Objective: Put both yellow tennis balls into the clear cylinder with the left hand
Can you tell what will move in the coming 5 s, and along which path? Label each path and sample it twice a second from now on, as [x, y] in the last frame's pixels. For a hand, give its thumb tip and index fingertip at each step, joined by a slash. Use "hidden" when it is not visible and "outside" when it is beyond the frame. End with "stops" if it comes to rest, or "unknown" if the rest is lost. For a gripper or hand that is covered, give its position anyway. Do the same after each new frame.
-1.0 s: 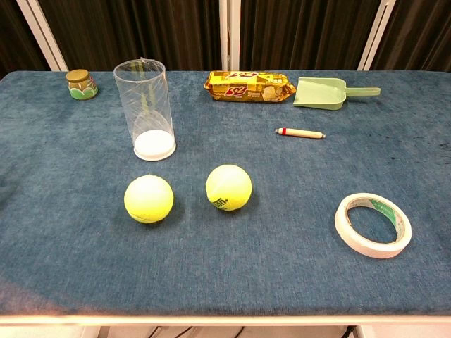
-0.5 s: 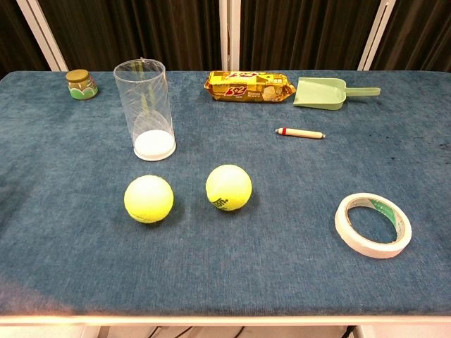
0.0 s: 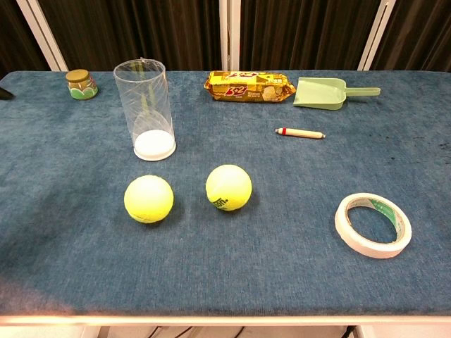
yellow tennis ball: [149, 199] [149, 199] [149, 199] [144, 202] [142, 173] [123, 60] [137, 44] [148, 51] [154, 115] [153, 131] [152, 133]
left robot hand: [0, 183]/[13, 97] [79, 213]/[126, 133] [128, 232]/[172, 161] [137, 225]/[164, 185] [139, 197]/[161, 151] [125, 87]/[138, 37] [139, 68]/[151, 21] [140, 60]/[158, 7] [146, 70]/[168, 5] [171, 156]/[213, 92] [196, 204]/[241, 147]

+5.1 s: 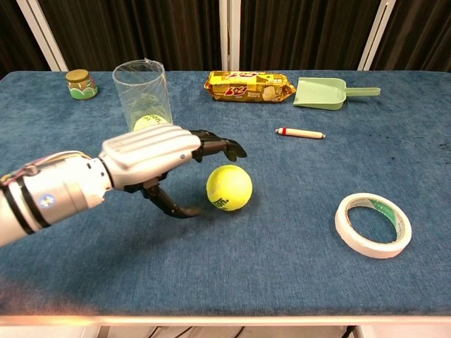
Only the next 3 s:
yellow tennis ball: [229, 187] [229, 175] [228, 154] [170, 52] [137, 46] [139, 101] [140, 102]
left robot hand: [201, 211]/[246, 156] [217, 202]/[254, 154] [224, 178]/[251, 139] [171, 78]/[189, 30] [140, 68]/[154, 25] [134, 66]/[151, 0] [93, 64]/[109, 0]

